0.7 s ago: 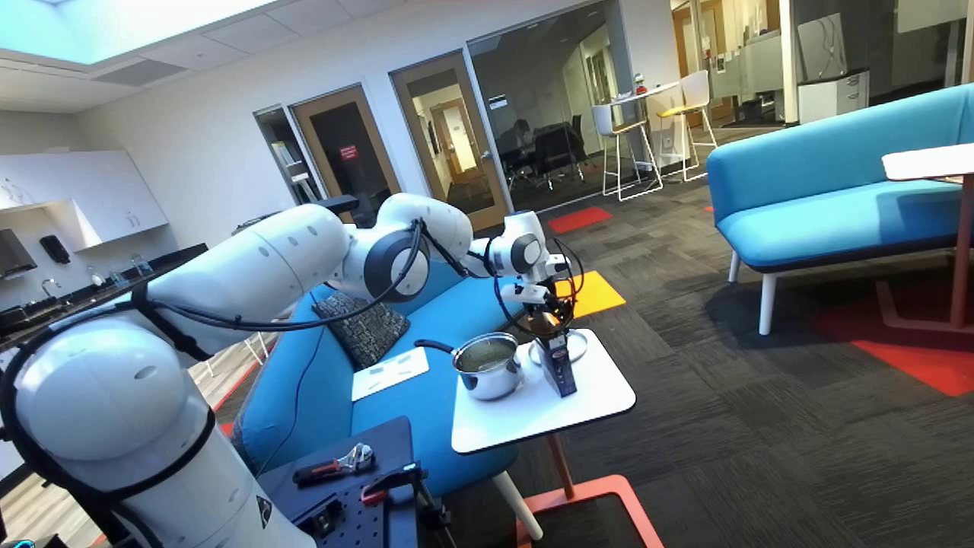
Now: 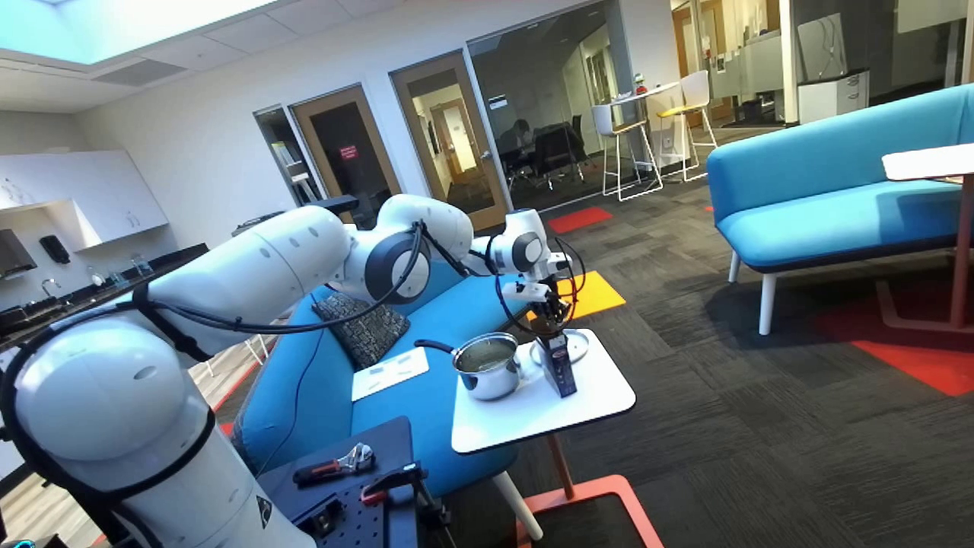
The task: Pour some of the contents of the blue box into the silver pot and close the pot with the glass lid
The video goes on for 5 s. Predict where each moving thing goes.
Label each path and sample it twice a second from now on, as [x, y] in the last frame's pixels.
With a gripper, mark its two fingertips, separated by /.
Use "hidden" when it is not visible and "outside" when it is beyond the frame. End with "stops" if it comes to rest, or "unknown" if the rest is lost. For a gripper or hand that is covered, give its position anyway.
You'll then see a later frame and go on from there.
glass lid: [558, 347] [562, 333] [565, 320] [562, 295] [546, 289] [523, 295] [501, 304] [471, 326] [466, 333] [469, 333] [476, 333]
gripper: [560, 332]/[555, 331] [563, 324]/[559, 323] [564, 305]/[560, 305] [563, 280]/[559, 280] [547, 274]/[543, 274] [524, 278]/[519, 278] [500, 288]/[496, 288] [470, 312]/[466, 312] [466, 317]/[462, 317] [468, 319]/[464, 319] [477, 315]/[472, 315]

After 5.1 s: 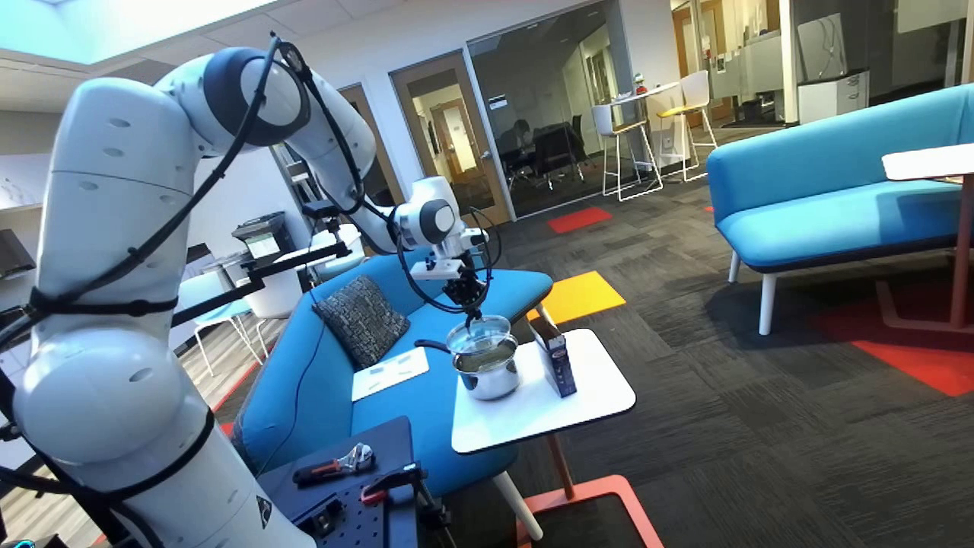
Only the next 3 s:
glass lid: [478, 333] [484, 340] [484, 345] stops
gripper: [479, 316]/[474, 316] [485, 324]/[481, 324] [486, 328]/[482, 328] [486, 331]/[482, 331] [492, 332]/[478, 331] [496, 323]/[468, 322] [485, 306]/[454, 308]

